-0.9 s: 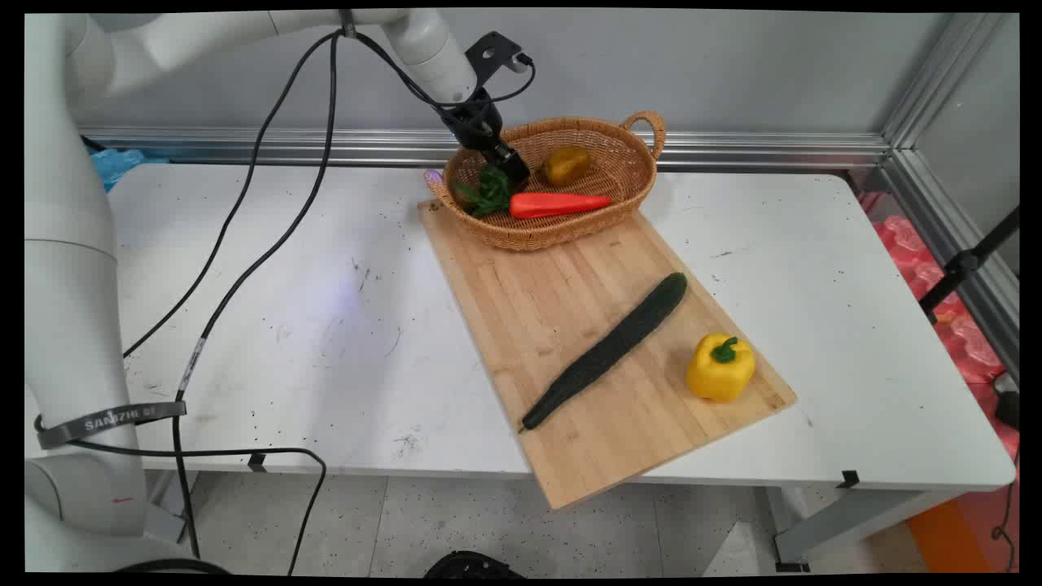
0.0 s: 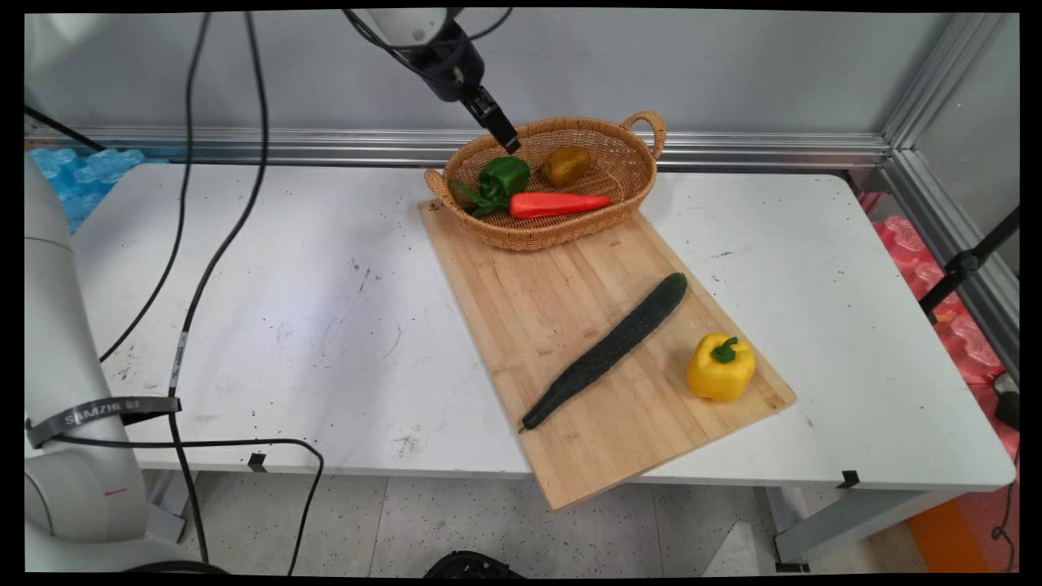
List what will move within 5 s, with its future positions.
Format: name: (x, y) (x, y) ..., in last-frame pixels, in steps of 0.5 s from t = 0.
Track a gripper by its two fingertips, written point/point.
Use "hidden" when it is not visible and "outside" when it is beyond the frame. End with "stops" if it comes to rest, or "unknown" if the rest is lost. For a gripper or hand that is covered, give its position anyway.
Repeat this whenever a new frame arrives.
dark green cucumber: (609, 350) (609, 350) (609, 350) (609, 350) (609, 350) (609, 350) (609, 350) (609, 350) (612, 352) (607, 338) (601, 288)
black robot gripper: (515, 150)/(502, 132) (497, 160)/(486, 143) (487, 190)/(475, 169) (520, 228)/(506, 202) (566, 269)/(548, 241) (618, 312)/(596, 282) (645, 350)/(620, 316) (652, 369)/(625, 333) (641, 360)/(628, 340) (638, 350)/(624, 330) (627, 301)/(614, 282)

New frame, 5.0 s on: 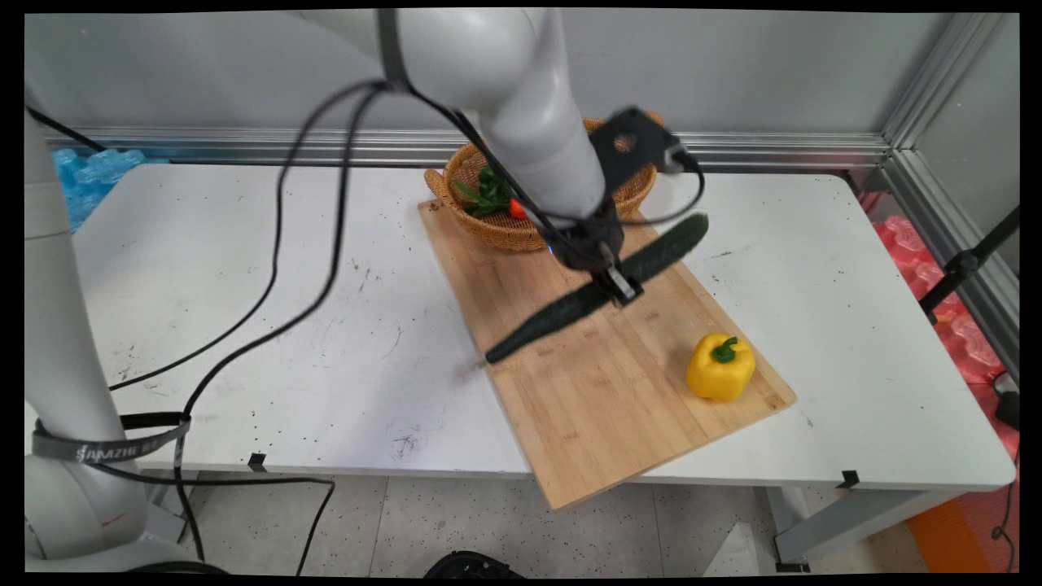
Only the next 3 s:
dark green cucumber: (601, 288) (574, 206) (550, 137) (549, 148) (548, 159) (547, 172) (547, 189)
black robot gripper: (627, 301)/(614, 282) (593, 220)/(582, 201) (563, 151)/(554, 133) (565, 159)/(555, 142) (566, 167)/(557, 150) (573, 179)/(563, 159) (589, 197)/(575, 164)

